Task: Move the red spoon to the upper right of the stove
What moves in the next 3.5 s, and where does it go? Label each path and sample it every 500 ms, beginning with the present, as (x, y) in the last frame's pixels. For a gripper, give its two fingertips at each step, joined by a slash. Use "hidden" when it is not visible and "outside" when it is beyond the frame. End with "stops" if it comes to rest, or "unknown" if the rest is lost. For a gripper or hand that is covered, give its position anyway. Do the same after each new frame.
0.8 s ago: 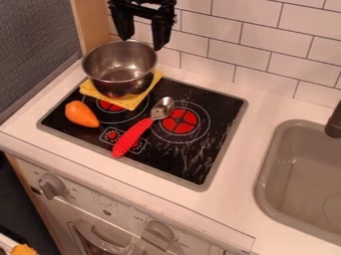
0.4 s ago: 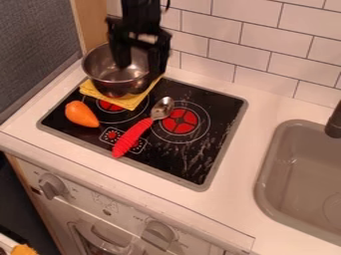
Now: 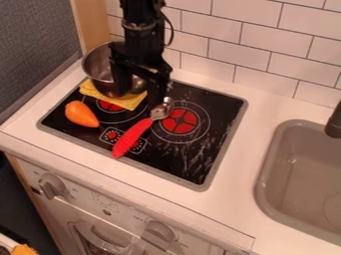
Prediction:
red-handled spoon: (143, 126) (144, 127) (146, 129) (171, 118) (210, 102) (222, 102) (217, 105) (212, 108)
black robot gripper: (121, 95)/(155, 106) (131, 109)/(157, 118) (140, 122)/(159, 129) (165, 113)/(182, 118) (204, 97)/(222, 101) (213, 94)/(236, 99) (203, 92)/(235, 98) (195, 91)/(233, 98)

